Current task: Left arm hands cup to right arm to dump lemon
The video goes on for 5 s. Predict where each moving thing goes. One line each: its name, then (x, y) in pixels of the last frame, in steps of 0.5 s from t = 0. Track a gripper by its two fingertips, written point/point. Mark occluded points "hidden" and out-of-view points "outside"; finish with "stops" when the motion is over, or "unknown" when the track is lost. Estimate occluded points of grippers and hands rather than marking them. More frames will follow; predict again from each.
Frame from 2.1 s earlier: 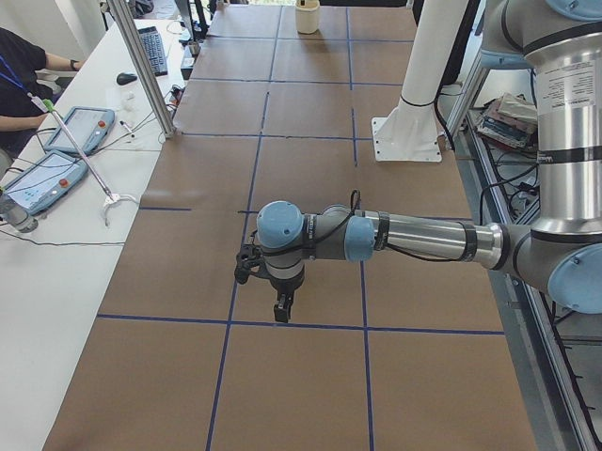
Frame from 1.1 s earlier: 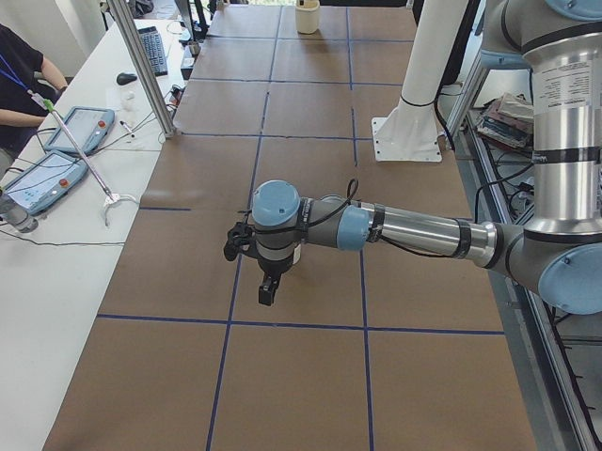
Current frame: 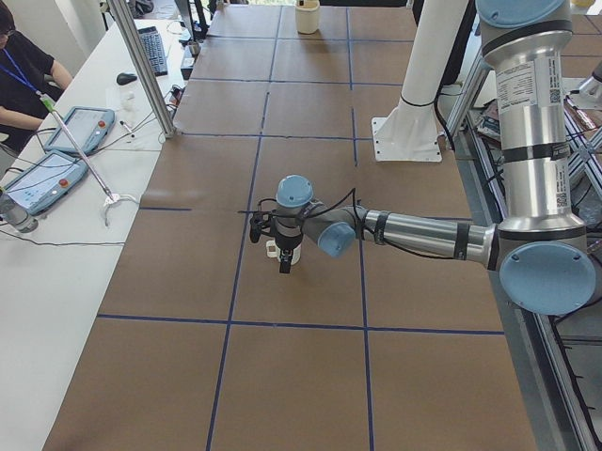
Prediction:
white cup with handle: (286, 250) (286, 250) (286, 250) (284, 246) (270, 215) (257, 185) (256, 161) (260, 145) (264, 129) (271, 119) (278, 112)
robot's left gripper: (283, 271)/(287, 245) (284, 268)/(287, 243) (284, 259)/(285, 249) (285, 250)/(285, 249) (271, 227)/(271, 226) (257, 189)/(257, 188) (258, 160)/(258, 159) (263, 138)/(263, 137) (269, 128)/(269, 128) (277, 117)/(276, 117) (284, 109)/(284, 108)
robot's right gripper: (303, 9)/(301, 2) (303, 9)/(301, 2) (303, 9)/(301, 2) (303, 9)/(301, 2) (298, 9)/(294, 1) (283, 25)/(274, 18) (273, 50)/(260, 43) (272, 74)/(257, 67) (286, 98)/(270, 89) (293, 105)/(278, 95) (294, 106)/(279, 96)

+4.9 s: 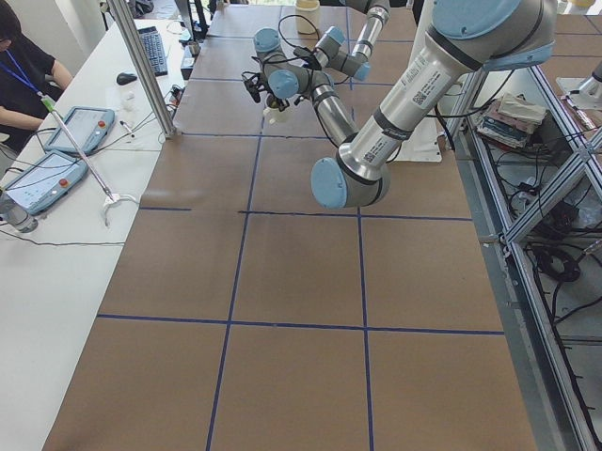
white cup with handle: (277, 113) (281, 109) (286, 105) (285, 99) (283, 94) (279, 85) (266, 58) (258, 32) (280, 15) (290, 10) (299, 4)
robot's left gripper: (282, 111)/(282, 111) (288, 106)/(288, 105) (292, 103)/(291, 102) (290, 100)/(287, 95) (278, 106)/(269, 87) (271, 157)/(268, 138) (264, 184)/(271, 166) stops
robot's right gripper: (294, 106)/(279, 96) (294, 107)/(279, 97) (295, 107)/(280, 97) (294, 107)/(280, 99) (294, 108)/(281, 100) (288, 103)/(275, 94) (265, 79)/(256, 69) (261, 43)/(257, 34) (284, 26)/(280, 18) (301, 13)/(298, 9) (308, 4)/(307, 8)

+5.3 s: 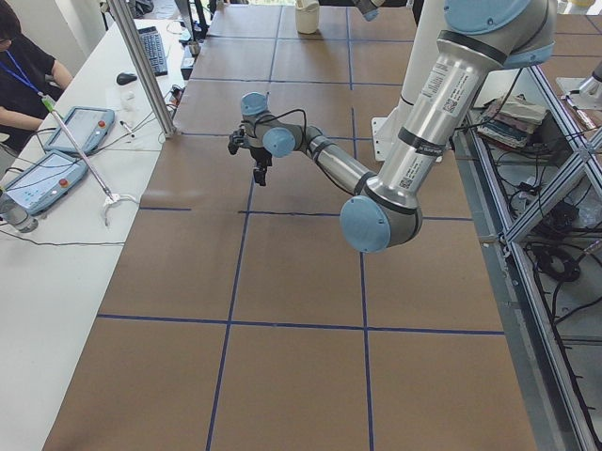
robot's right gripper: outside/(308, 8) outside/(307, 1) outside outside outside outside outside outside outside outside outside

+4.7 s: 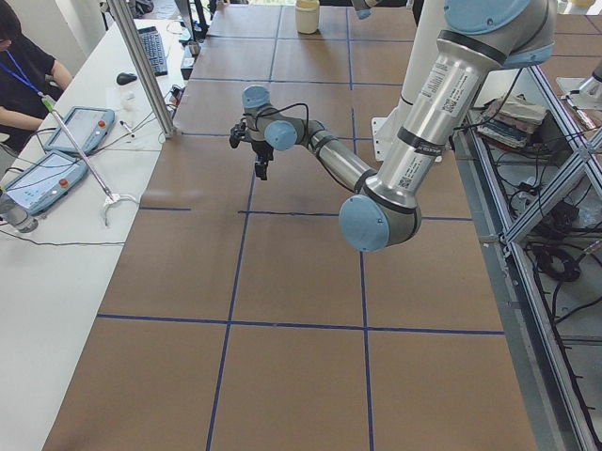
white cup with handle: hidden hidden hidden hidden hidden (268, 11) hidden hidden hidden hidden (263, 107)
robot's left gripper: (264, 180)/(270, 162) (264, 180)/(270, 162) (264, 180)/(270, 162) (264, 180)/(271, 162) (265, 178)/(271, 160) (266, 175)/(272, 157) (269, 169)/(274, 151) (271, 154)/(273, 135) (272, 133)/(271, 114) (271, 117)/(267, 99) (271, 114)/(268, 101)
robot's right gripper: outside outside outside outside (285, 5)/(280, 1) (271, 26)/(263, 18) (257, 50)/(250, 40) (256, 81)/(249, 69) (266, 103)/(259, 90) (268, 115)/(261, 101) (270, 118)/(264, 105)

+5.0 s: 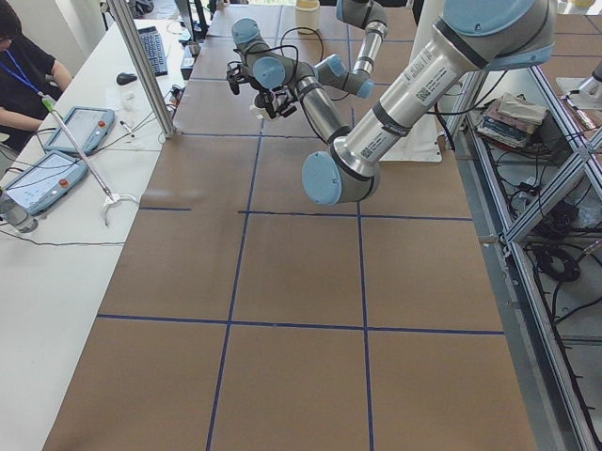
white cup with handle: (263, 107) (265, 108) (267, 109) (268, 110) (268, 110) (267, 112) (266, 115) (249, 128) (232, 142) (229, 161) (245, 189)
robot's left gripper: (271, 114)/(268, 101) (271, 115)/(268, 103) (271, 115)/(269, 106) (275, 115)/(273, 108) (276, 115)/(274, 110) (274, 116)/(274, 115) (269, 116)/(269, 115) (252, 124)/(252, 124) (229, 139)/(229, 138) (224, 161)/(224, 160) (237, 175)/(237, 174)
robot's right gripper: (270, 118)/(264, 105) (274, 121)/(268, 108) (275, 120)/(268, 107) (275, 120)/(268, 106) (275, 120)/(268, 106) (276, 121)/(269, 106) (278, 122)/(270, 107) (280, 123)/(272, 108) (279, 121)/(271, 106) (263, 110)/(255, 96) (246, 81)/(240, 68)

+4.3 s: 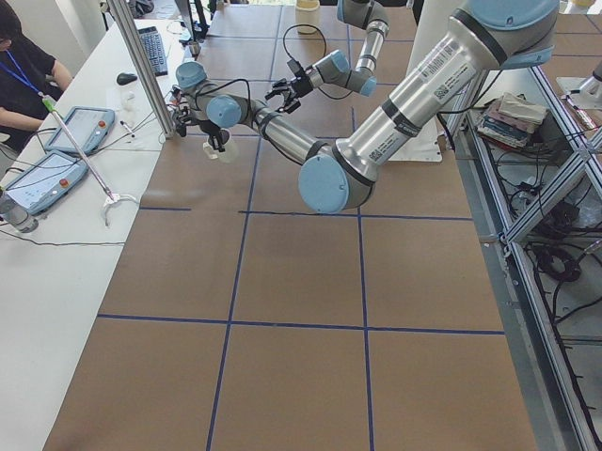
white cup with handle: (222, 149) (238, 177) (254, 205) (269, 231) (273, 245) (276, 248) (279, 250) (282, 252) hidden hidden hidden
robot's left gripper: (223, 152)/(223, 151) (229, 166)/(229, 165) (252, 197)/(252, 196) (268, 236)/(268, 235) (272, 249)/(272, 248) (277, 253)/(277, 252) (279, 254)/(279, 251) (270, 268)/(279, 244) (268, 300)/(279, 270) (282, 318)/(291, 286) (286, 319)/(294, 287)
robot's right gripper: (273, 115)/(265, 100) (250, 96)/(243, 82) (246, 61)/(243, 51) (252, 30)/(249, 21) (264, 11)/(262, 4) (271, 10)/(269, 3) (272, 10)/(270, 4) (274, 11)/(271, 4) (279, 12)/(276, 5) (293, 12)/(291, 5) (300, 10)/(299, 3)

